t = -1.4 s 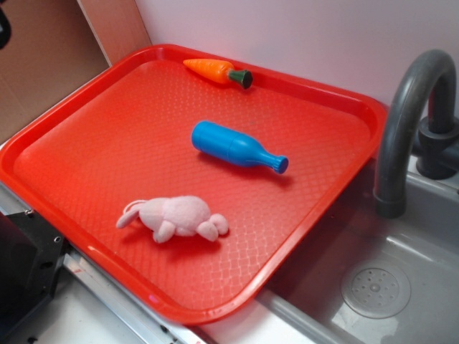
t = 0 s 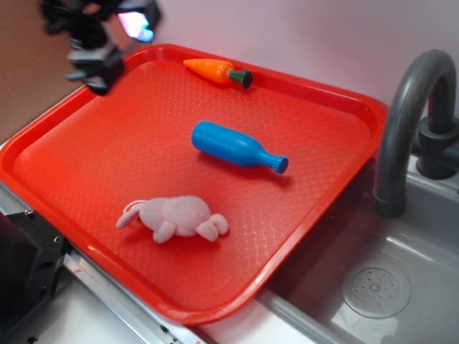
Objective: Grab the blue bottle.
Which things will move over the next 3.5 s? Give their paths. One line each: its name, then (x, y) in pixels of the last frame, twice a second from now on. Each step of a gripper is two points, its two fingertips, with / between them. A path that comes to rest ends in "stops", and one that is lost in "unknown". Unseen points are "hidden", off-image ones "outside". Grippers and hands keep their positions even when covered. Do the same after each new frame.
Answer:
blue plastic bottle: (235, 146) (235, 147) (234, 148) (234, 148) (235, 148) (238, 148) (208, 96) (126, 28)
robot's right gripper: (155, 36)/(127, 76) (228, 78)/(192, 110) (245, 111)/(209, 142) (248, 128)/(215, 161) (249, 136)/(218, 169) (251, 150)/(226, 177) (211, 99)/(200, 127) (136, 30)/(149, 54)

